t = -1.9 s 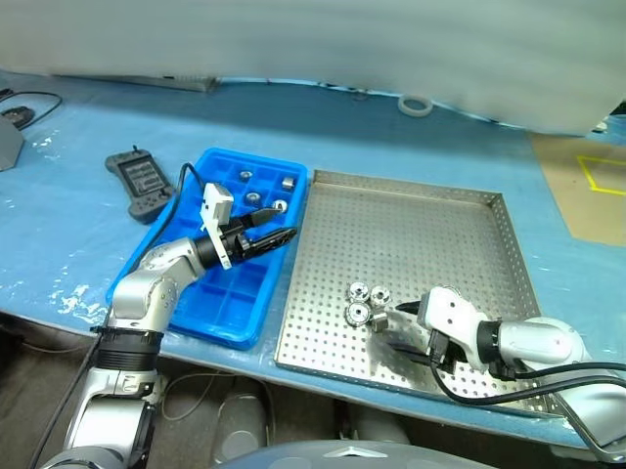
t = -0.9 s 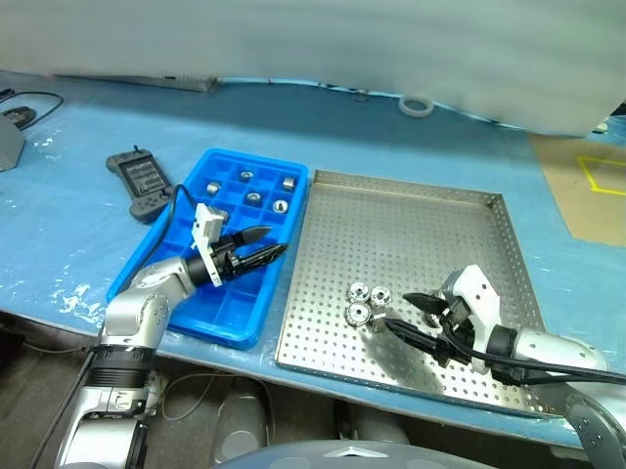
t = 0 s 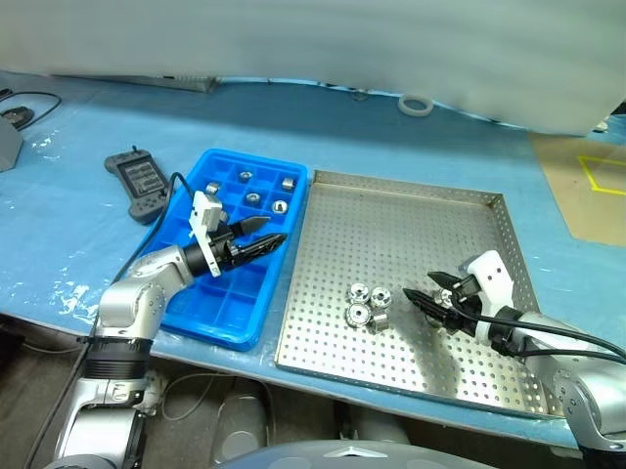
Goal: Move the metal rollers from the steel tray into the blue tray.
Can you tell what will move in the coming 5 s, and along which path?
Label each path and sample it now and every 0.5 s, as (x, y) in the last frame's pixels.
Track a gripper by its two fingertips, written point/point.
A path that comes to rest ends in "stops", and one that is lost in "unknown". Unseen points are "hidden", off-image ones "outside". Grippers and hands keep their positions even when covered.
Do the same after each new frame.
shiny metal roller: (358, 293) (358, 293) (364, 295) (359, 292) (355, 291) (358, 293) (359, 294) (360, 291) (359, 254) (357, 214) (354, 188)
shiny metal roller: (379, 297) (379, 297) (386, 299) (380, 296) (377, 294) (379, 299) (380, 302) (382, 298) (381, 255) (377, 208) (373, 176)
shiny metal roller: (357, 314) (357, 314) (363, 316) (359, 313) (356, 312) (356, 312) (356, 314) (359, 312) (364, 272) (367, 229) (368, 200)
shiny metal roller: (379, 320) (379, 320) (385, 323) (379, 319) (377, 318) (375, 322) (375, 325) (378, 321) (385, 274) (388, 223) (387, 191)
left gripper: (271, 218)/(288, 235) (298, 233)/(308, 255) (345, 245)/(353, 272) (369, 261)/(369, 295) (365, 277)/(352, 313) (375, 287)/(361, 323) (373, 289)/(360, 328) (372, 287)/(361, 326) (369, 248)/(370, 285) (363, 206)/(377, 240) (359, 178)/(380, 207)
right gripper: (427, 274)/(403, 289) (423, 286)/(405, 311) (422, 270)/(404, 297) (427, 273)/(407, 298) (432, 282)/(409, 305) (437, 286)/(414, 310) (441, 288)/(419, 311) (440, 282)/(417, 305) (430, 267)/(409, 293) (406, 206)/(394, 216) (395, 173)/(390, 170)

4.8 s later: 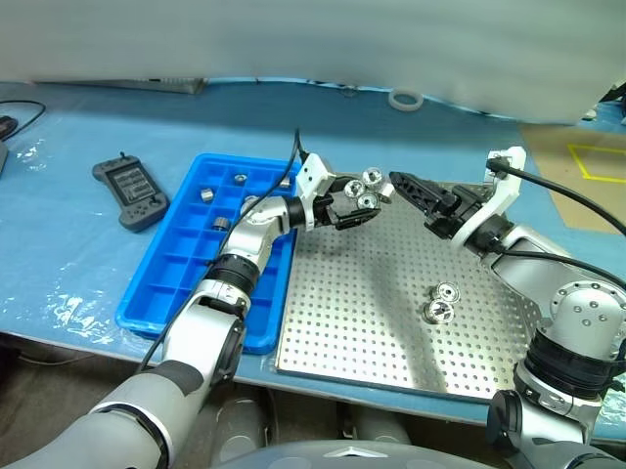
shiny metal roller: (354, 190) (354, 183) (353, 179) (351, 177) (349, 176) (322, 162) (301, 153) (303, 158) (309, 163) (321, 181) (344, 206)
shiny metal roller: (373, 178) (374, 172) (373, 167) (370, 163) (367, 159) (338, 144) (316, 134) (318, 139) (324, 146) (339, 166) (364, 195)
shiny metal roller: (368, 202) (367, 197) (366, 193) (365, 191) (363, 189) (337, 171) (316, 159) (317, 164) (323, 170) (334, 191) (355, 221)
shiny metal roller: (386, 192) (388, 188) (387, 183) (385, 180) (382, 176) (396, 184) (399, 222) (394, 268) stops
left gripper: (359, 180)/(380, 209) (359, 174)/(380, 204) (358, 170)/(380, 200) (357, 168)/(379, 198) (355, 165)/(378, 195) (326, 152)/(349, 176) (303, 143)/(327, 163) (305, 148)/(328, 168) (310, 153)/(334, 174) (325, 170)/(345, 197) (351, 196)/(365, 231)
right gripper: (395, 176)/(389, 174) (396, 169)/(391, 164) (393, 165)/(388, 159) (384, 168)/(378, 165) (375, 171)/(368, 170) (388, 178)/(381, 178) (395, 217)/(385, 220) (395, 261)/(383, 269) (405, 245)/(386, 257) (405, 216)/(373, 235) (388, 197)/(361, 213)

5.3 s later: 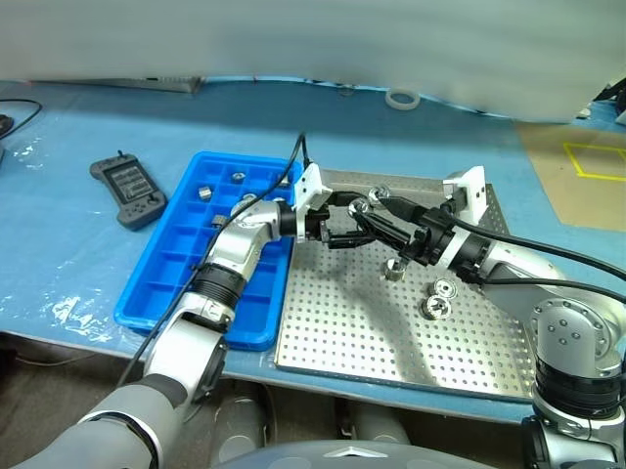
shiny metal roller: (359, 208) (357, 207) (359, 206) (360, 206) (358, 204) (356, 201) (281, 156) (292, 163) (299, 163) (303, 164) (313, 168)
shiny metal roller: (379, 196) (377, 197) (378, 196) (379, 196) (378, 194) (377, 191) (390, 200) (368, 241) (349, 258) stops
shiny metal roller: (369, 224) (368, 223) (369, 223) (371, 224) (369, 221) (367, 218) (292, 169) (305, 174) (312, 174) (314, 175) (326, 179)
left gripper: (366, 197)/(378, 235) (365, 196)/(380, 234) (366, 195)/(382, 233) (368, 195)/(382, 234) (366, 193)/(381, 231) (364, 191)/(379, 228) (283, 147)/(303, 174) (295, 153)/(317, 182) (302, 153)/(324, 182) (305, 153)/(327, 182) (317, 157)/(338, 186)
right gripper: (379, 199)/(354, 214) (382, 184)/(373, 179) (380, 192)/(374, 188) (378, 193)/(372, 191) (378, 191)/(372, 188) (377, 189)/(371, 185) (391, 196)/(384, 198) (369, 237)/(361, 242) (353, 252)/(343, 259) (354, 255)/(331, 262) (362, 242)/(337, 249)

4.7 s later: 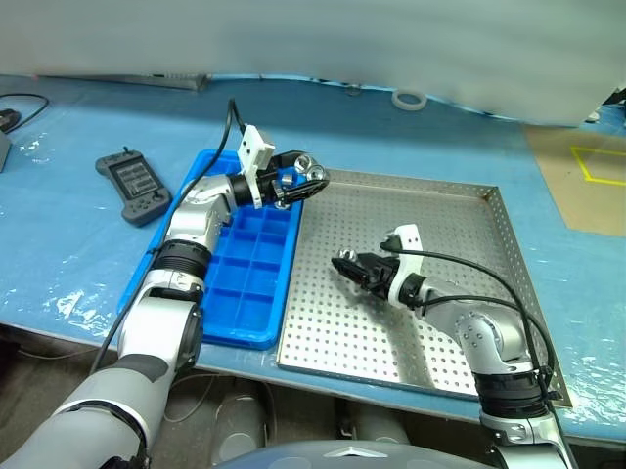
shiny metal roller: (304, 164) (320, 170) (335, 175) (343, 180) (348, 194) (359, 210) (361, 207) (358, 208) (359, 201) (359, 195) (360, 194)
shiny metal roller: (317, 175) (333, 182) (349, 188) (354, 197) (354, 216) (364, 233) (367, 230) (364, 229) (366, 221) (367, 215) (370, 212)
left gripper: (307, 153)/(329, 182) (323, 159)/(344, 189) (339, 165)/(359, 196) (350, 168)/(362, 208) (357, 180)/(361, 231) (369, 197)/(371, 248) (370, 192)/(371, 246) (367, 193)/(366, 245) (367, 186)/(369, 238) (366, 180)/(371, 232) (364, 181)/(374, 228)
right gripper: (356, 254)/(332, 260) (366, 234)/(340, 242) (376, 213)/(348, 223) (396, 216)/(370, 232) (406, 232)/(386, 251) (385, 226)/(362, 239) (374, 227)/(343, 241) (365, 223)/(350, 228) (365, 214)/(355, 218) (366, 207)/(356, 212) (370, 204)/(360, 209)

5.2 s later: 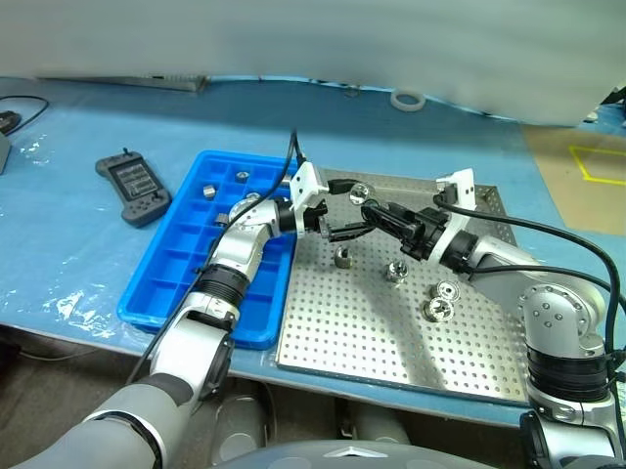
shiny metal roller: (361, 194) (357, 204) (349, 235) (357, 210) (354, 198) (351, 179) (352, 161) (350, 154) (351, 155) (352, 155) (357, 143)
shiny metal roller: (372, 211) (370, 215) (365, 234) (378, 210) (375, 198) (374, 180) (374, 163) (373, 155) (374, 155) (374, 156) (379, 145)
left gripper: (363, 183)/(376, 227) (356, 182)/(369, 224) (343, 171)/(353, 211) (329, 168)/(337, 187) (342, 175)/(347, 183) (345, 158)/(343, 166) (355, 152)/(353, 159) (356, 146)/(354, 153) (351, 141)/(348, 149) (323, 120)/(320, 128) (314, 120)/(316, 135)
right gripper: (372, 203)/(362, 208) (371, 207)/(361, 212) (365, 228)/(355, 234) (378, 204)/(368, 208) (375, 191)/(367, 195) (373, 173)/(365, 176) (373, 157)/(366, 157) (373, 149)/(366, 149) (373, 150)/(366, 149) (373, 150)/(367, 149) (380, 139)/(373, 136)

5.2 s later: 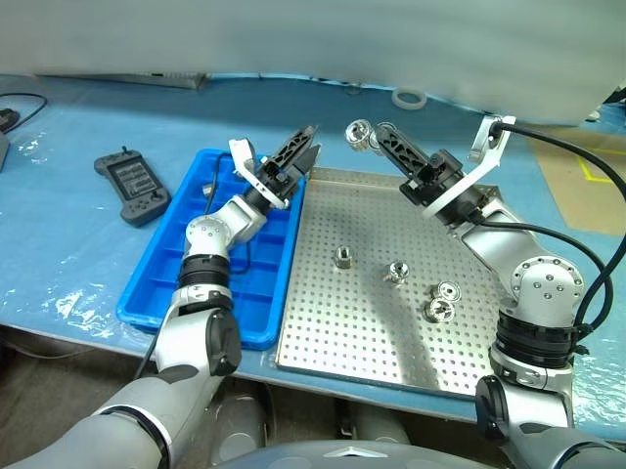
shiny metal roller: (359, 135) (364, 129) (362, 130) (360, 133) (359, 132) (329, 118) (266, 146) (221, 217) (183, 226) (186, 229) (200, 234)
shiny metal roller: (382, 138) (388, 134) (384, 134) (380, 135) (380, 136) (389, 138) (393, 159) (371, 183) (354, 186) (355, 189) (353, 191)
left gripper: (316, 126)/(321, 145) (341, 108)/(350, 136) (354, 111)/(361, 141) (367, 115)/(371, 147) (369, 114)/(366, 141) (339, 102)/(336, 124) (276, 137)/(278, 153) (231, 209)/(240, 223) (192, 218)/(202, 228) (188, 217)/(202, 228) (182, 202)/(203, 226)
right gripper: (383, 132)/(378, 128) (389, 127)/(383, 123) (385, 127)/(379, 123) (381, 129)/(375, 125) (381, 129)/(375, 125) (391, 131)/(384, 127) (394, 153)/(387, 151) (371, 177)/(363, 178) (354, 180)/(346, 181) (356, 182)/(347, 184) (354, 185)/(345, 188)

